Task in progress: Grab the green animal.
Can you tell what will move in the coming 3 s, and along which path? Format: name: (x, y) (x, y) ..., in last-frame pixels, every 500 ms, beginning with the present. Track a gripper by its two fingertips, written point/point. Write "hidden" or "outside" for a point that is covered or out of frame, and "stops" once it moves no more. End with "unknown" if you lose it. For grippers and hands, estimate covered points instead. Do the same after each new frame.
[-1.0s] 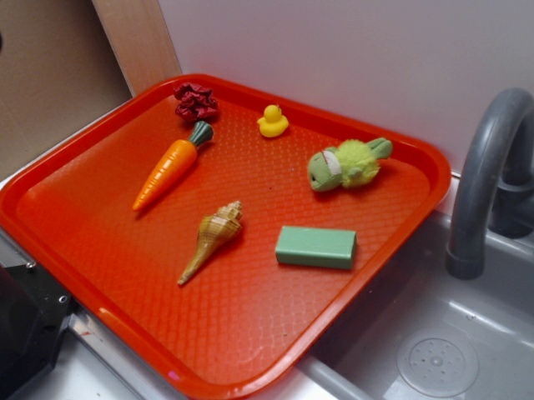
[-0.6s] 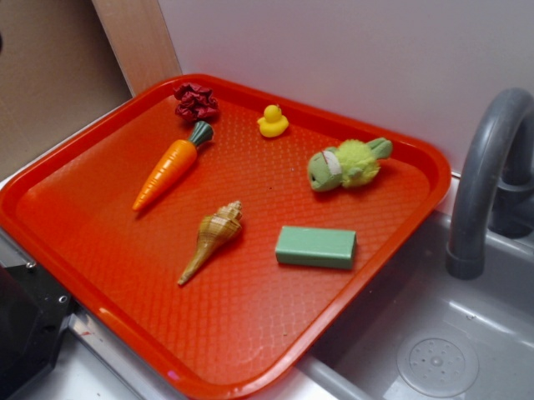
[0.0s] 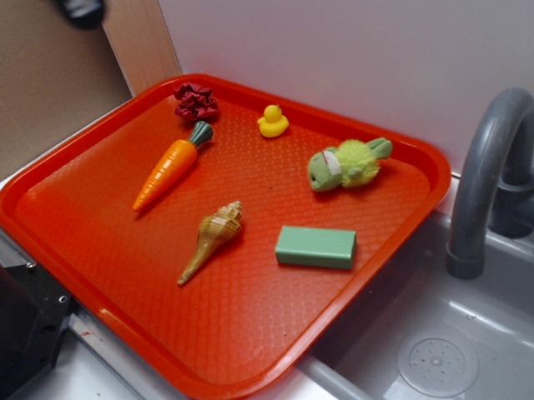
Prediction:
green plush animal: (347, 165) (347, 165) (347, 165) (348, 165) (350, 162) (327, 174) (245, 82)
black robot gripper: (88, 24)/(73, 0) (237, 71)/(219, 33) (295, 151)/(277, 108) (331, 189)/(311, 143) (365, 211)/(340, 160) (330, 216)/(315, 169) (255, 122)/(243, 77)

